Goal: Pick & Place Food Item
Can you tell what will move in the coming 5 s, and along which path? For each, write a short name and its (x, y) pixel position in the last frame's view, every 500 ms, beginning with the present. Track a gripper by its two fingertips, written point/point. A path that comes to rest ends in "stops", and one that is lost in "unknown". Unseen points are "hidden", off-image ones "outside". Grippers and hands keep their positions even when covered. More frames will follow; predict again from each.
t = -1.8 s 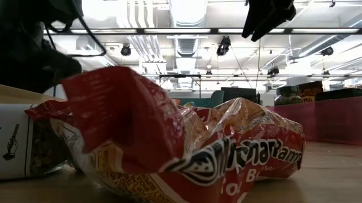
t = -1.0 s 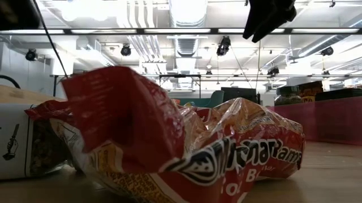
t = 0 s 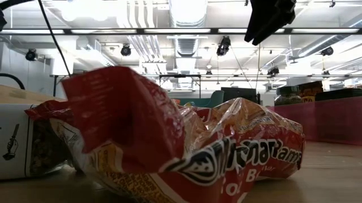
robot's right gripper: (246, 42)/(253, 46) (246, 42)/(253, 45) (245, 42)/(252, 45) (246, 43)/(253, 47) (248, 47)/(255, 50) (252, 50)/(258, 53) stops

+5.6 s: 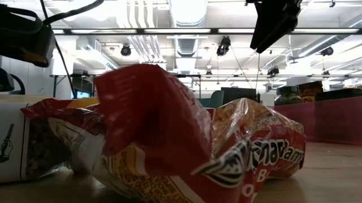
metal spoon with wooden handle: hidden hidden hidden hidden (41, 54) (40, 64) (52, 95) hidden hidden hidden hidden
robot's left gripper: outside outside outside outside (47, 46)/(47, 46) (33, 65)/(33, 65) (48, 100)/(48, 100) (51, 116)/(51, 116) (50, 127)/(50, 127) (50, 128)/(50, 128) (45, 128)/(55, 127)
robot's right gripper: (252, 50)/(258, 54) (252, 50)/(258, 54) (252, 50)/(258, 54) (253, 50)/(258, 54) (252, 50)/(258, 54) (252, 50)/(257, 53) (250, 48)/(256, 53) (248, 47)/(254, 52) (244, 45)/(251, 51) stops

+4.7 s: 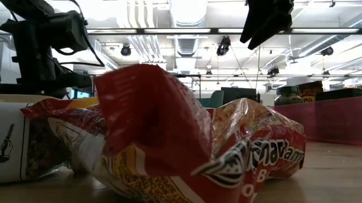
robot's left gripper: (48, 128)/(52, 127) (47, 126)/(58, 124) (62, 94)/(66, 87) outside outside outside outside outside outside outside outside
robot's right gripper: (242, 44)/(249, 50) (242, 44)/(250, 50) (243, 44)/(250, 50) (247, 52)/(253, 56) (250, 57)/(256, 60) (251, 57)/(257, 61) (251, 56)/(257, 61) (251, 56)/(257, 61) (251, 57)/(257, 61) (254, 62)/(260, 66) (253, 59)/(259, 63)

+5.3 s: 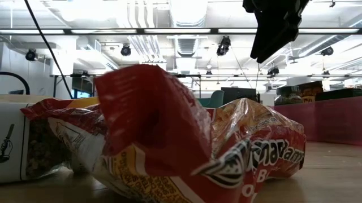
red rectangular food can: hidden hidden hidden hidden hidden (168, 19) (173, 11) (177, 5) hidden hidden hidden
robot's left gripper: outside outside outside outside (149, 25)/(149, 8) (163, 25)/(164, 9) (167, 17)/outside (171, 10)/outside outside outside outside
robot's right gripper: (253, 59)/(258, 63) (252, 59)/(258, 63) (249, 56)/(255, 62) outside/(213, 14) outside/(204, 8) outside/(193, 18) outside/(177, 19) (182, 0)/(179, 13) outside outside outside

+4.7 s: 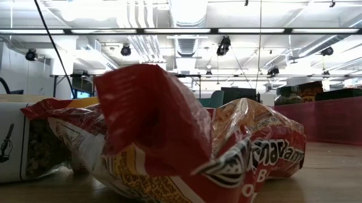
robot's right gripper: outside outside outside outside outside outside outside outside outside outside outside/(247, 2)

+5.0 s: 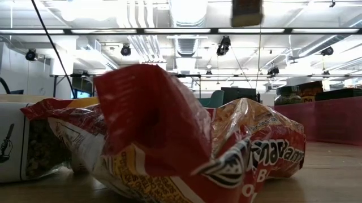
red rectangular food can: (247, 8) (304, 37) (342, 65) (340, 91) (337, 104) hidden hidden hidden hidden hidden hidden
robot's left gripper: outside outside outside outside outside outside outside (144, 5)/outside (141, 32)/outside (152, 76)/(154, 18) (171, 123)/(184, 78)
robot's right gripper: outside/(247, 2) (303, 25)/(306, 32) (341, 56)/(350, 58) (338, 84)/(351, 84) (331, 98)/(345, 99) (332, 109)/(345, 108) (330, 102)/(349, 103) (324, 69)/(339, 76) (306, 51)/(321, 61) (299, 45)/(313, 56) (295, 41)/(308, 55)

